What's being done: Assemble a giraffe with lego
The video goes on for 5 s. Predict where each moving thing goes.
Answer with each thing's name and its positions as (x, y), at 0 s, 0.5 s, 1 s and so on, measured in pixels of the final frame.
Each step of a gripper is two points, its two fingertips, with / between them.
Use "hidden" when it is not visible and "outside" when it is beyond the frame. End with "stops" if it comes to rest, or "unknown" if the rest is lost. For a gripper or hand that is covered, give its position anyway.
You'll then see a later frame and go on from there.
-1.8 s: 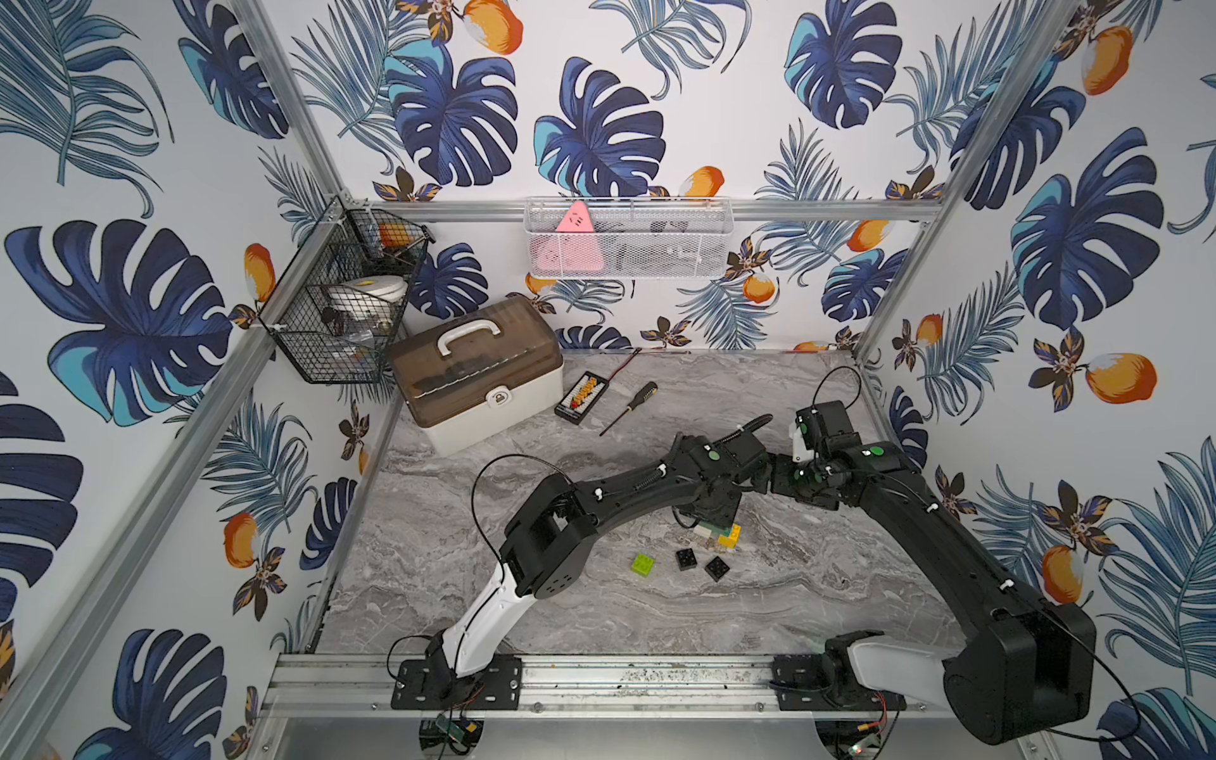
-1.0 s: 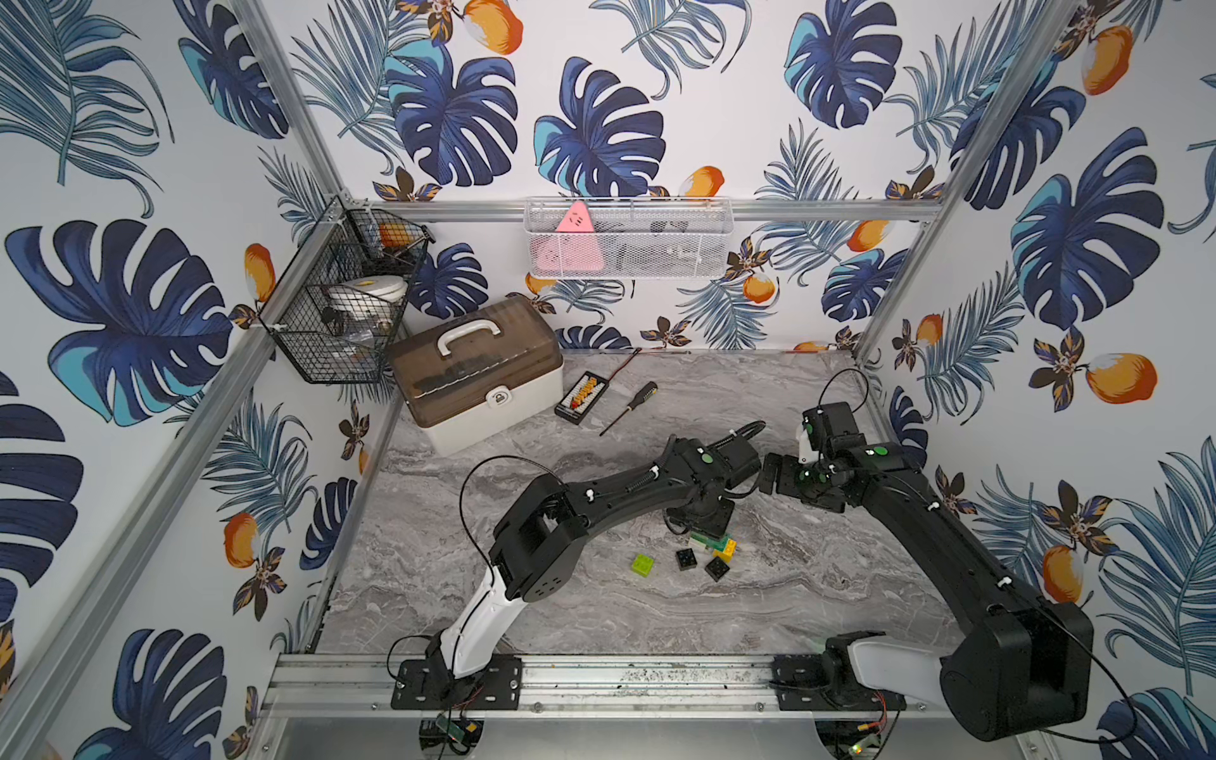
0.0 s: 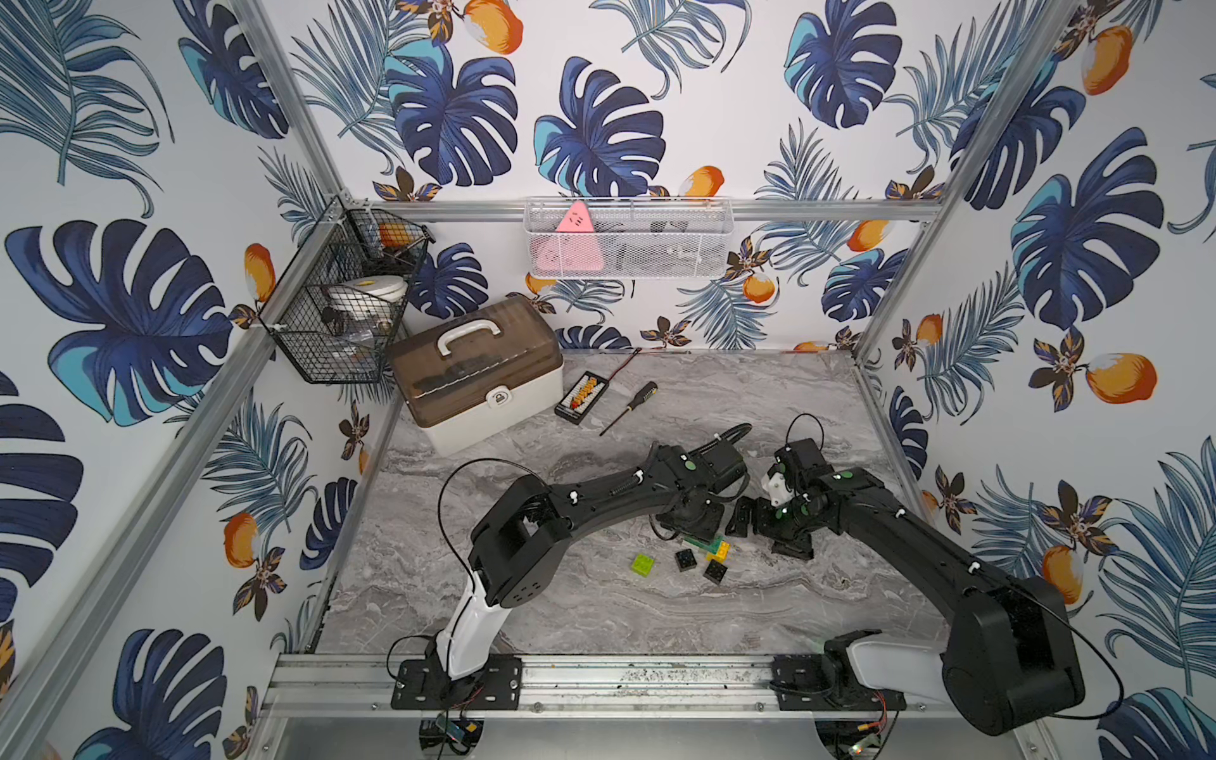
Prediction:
robot's left gripper: (682, 526)/(706, 534) (683, 526)/(706, 534) (681, 525)/(704, 533) (675, 524)/(705, 535) (661, 509)/(692, 519) (663, 516)/(693, 526) (662, 518)/(692, 529) (660, 504)/(690, 513) (628, 507)/(659, 513) (614, 514)/(646, 519) (604, 511)/(635, 515)
robot's right gripper: (727, 532)/(771, 549) (717, 539)/(758, 560) (712, 538)/(751, 560) (710, 534)/(750, 557) (711, 529)/(751, 551) (712, 529)/(752, 551) (712, 529)/(753, 550) (707, 523)/(751, 539) (713, 553)/(760, 562) (699, 574)/(740, 582) (701, 568)/(730, 573)

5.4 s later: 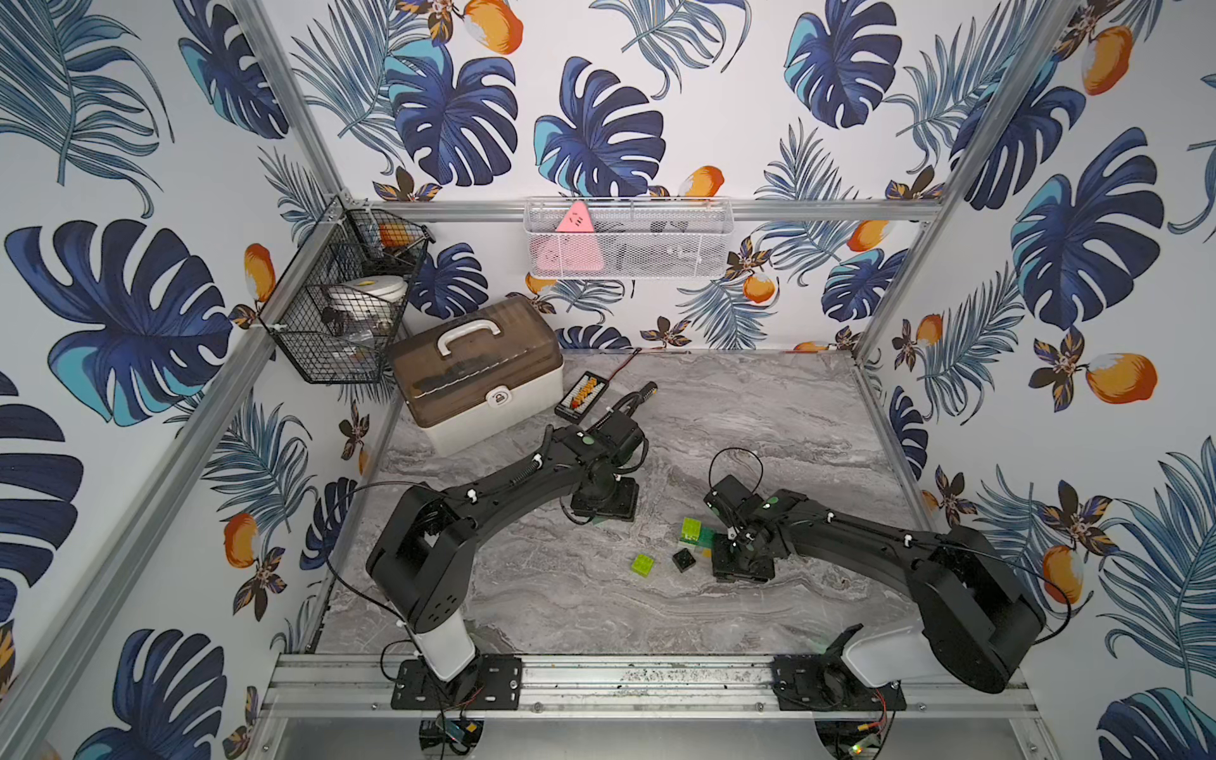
robot's right gripper: (714, 573)/(738, 576) (722, 575)/(743, 578) (724, 555)/(742, 558) (700, 508)/(718, 511) (681, 511)/(699, 514) (682, 520)/(700, 523) (681, 524)/(699, 528) (682, 524)/(700, 528) (684, 526)/(702, 530) (678, 525)/(706, 530) (684, 512)/(727, 521)

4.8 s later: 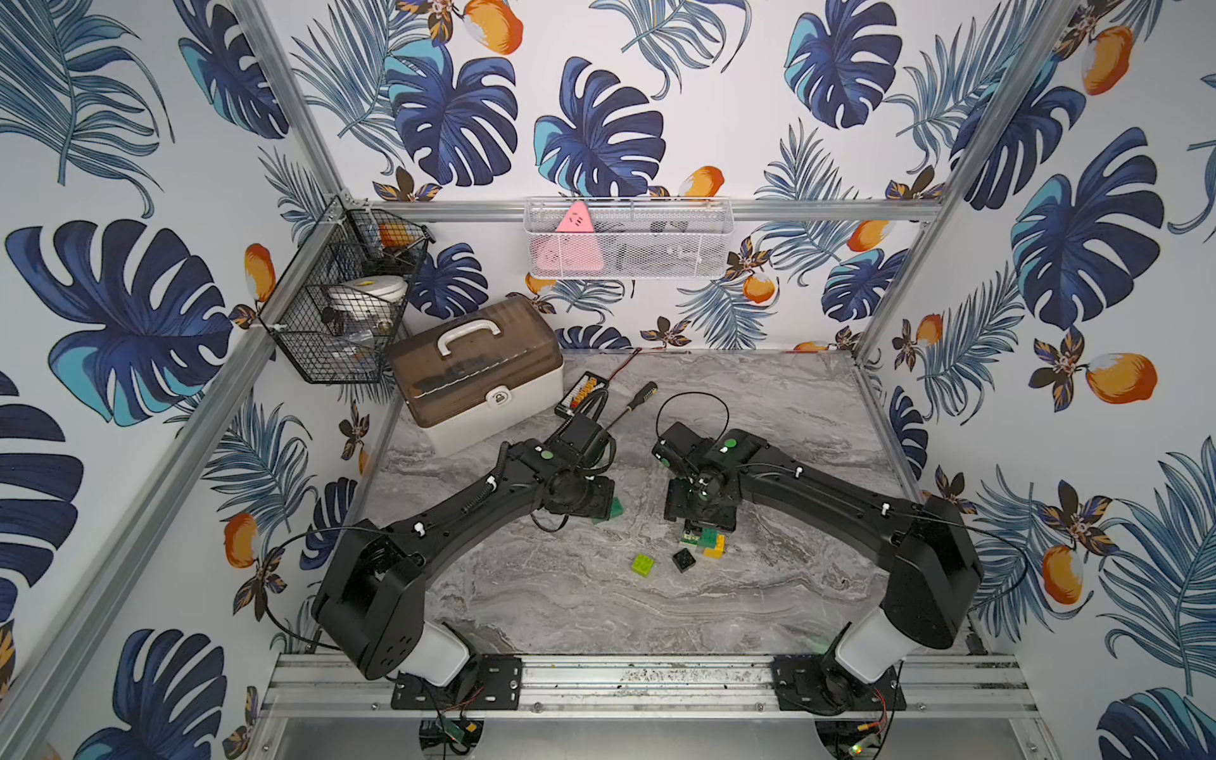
robot's left gripper: (579, 504)/(610, 508) (600, 543)/(644, 560) (617, 555)/(656, 572) (623, 560)/(648, 570) (633, 546)/(647, 552) (667, 504)/(684, 509) (685, 516)/(703, 522) (690, 518)/(709, 525) (687, 516)/(705, 522) stops
robot's right gripper: (674, 514)/(712, 522) (702, 534)/(752, 547) (699, 525)/(748, 539) (722, 524)/(769, 542) (733, 528)/(781, 548) (744, 522)/(792, 542) stops

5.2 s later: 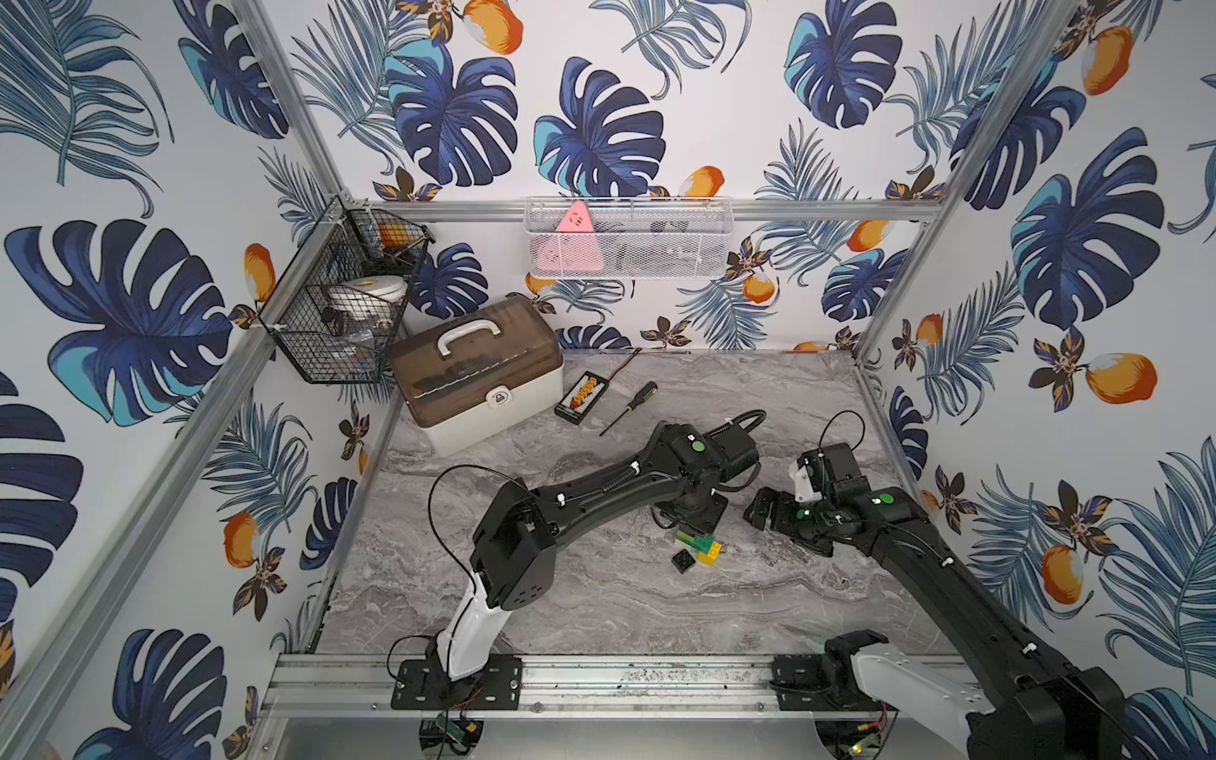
robot's left gripper: (683, 518)/(700, 527) (683, 516)/(699, 525) (682, 513)/(699, 522) (683, 510)/(700, 519) (684, 516)/(701, 524) (683, 517)/(699, 526) (681, 520)/(696, 530) (672, 521)/(695, 535) (633, 495)/(683, 510) (581, 493)/(628, 488) (578, 508)/(624, 502)
robot's right gripper: (745, 515)/(791, 535) (745, 515)/(791, 535) (744, 515)/(789, 535) (743, 515)/(789, 535) (743, 513)/(788, 533) (744, 512)/(789, 532) (744, 512)/(789, 533) (743, 511)/(788, 531) (744, 504)/(788, 524) (735, 489)/(781, 501) (725, 490)/(770, 498)

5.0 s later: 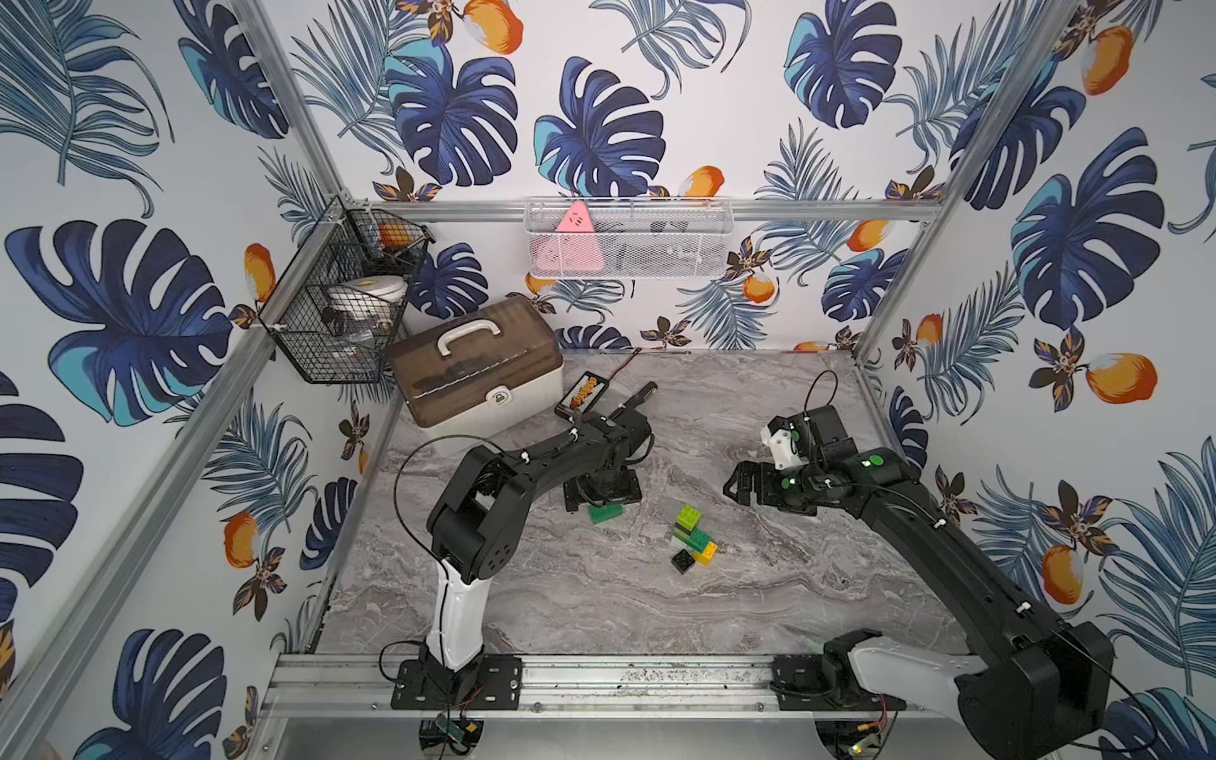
long green lego brick: (606, 511) (606, 511) (606, 511) (604, 511) (604, 509) hidden hidden hidden hidden (680, 500) (680, 502)
robot's left gripper: (578, 508)/(624, 502) (587, 514)/(624, 509) (588, 516)/(621, 511) (586, 515)/(620, 512) (587, 515)/(618, 511) (613, 471)/(646, 475) (654, 486)/(687, 504) (675, 494)/(705, 517) stops
robot's right gripper: (725, 490)/(770, 498) (724, 491)/(770, 498) (724, 491)/(769, 499) (724, 492)/(769, 499) (724, 492)/(769, 500) (727, 498)/(772, 508) (733, 513)/(777, 533) stops

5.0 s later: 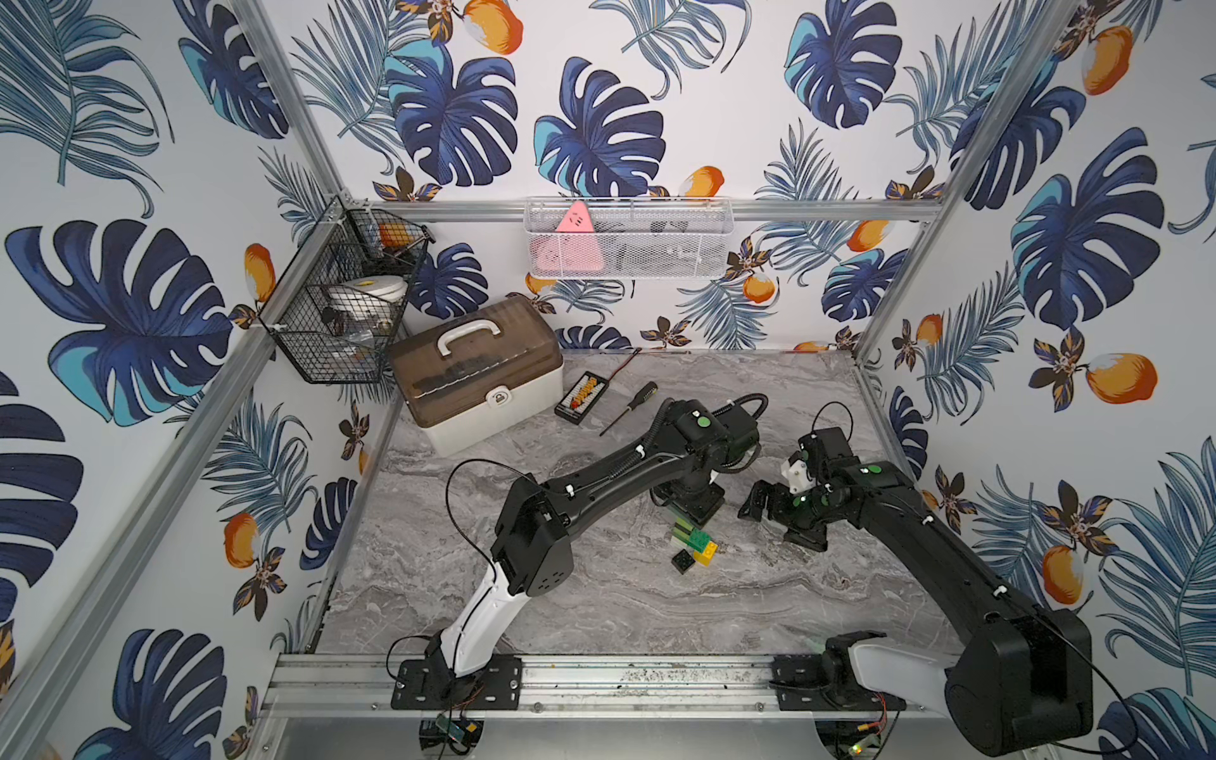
robot's left gripper: (668, 498)/(697, 521) (665, 499)/(694, 521) (662, 502)/(691, 523) (663, 500)/(693, 520) (666, 498)/(702, 518) (668, 491)/(706, 512) (628, 480)/(667, 494) (585, 486)/(624, 492) (589, 486)/(628, 491) stops
robot's right gripper: (740, 514)/(784, 537) (741, 516)/(785, 539) (741, 506)/(785, 527) (742, 501)/(787, 520) (742, 502)/(787, 521) (743, 503)/(788, 522) (729, 491)/(769, 509) (693, 506)/(730, 517) (695, 509)/(726, 519) stops

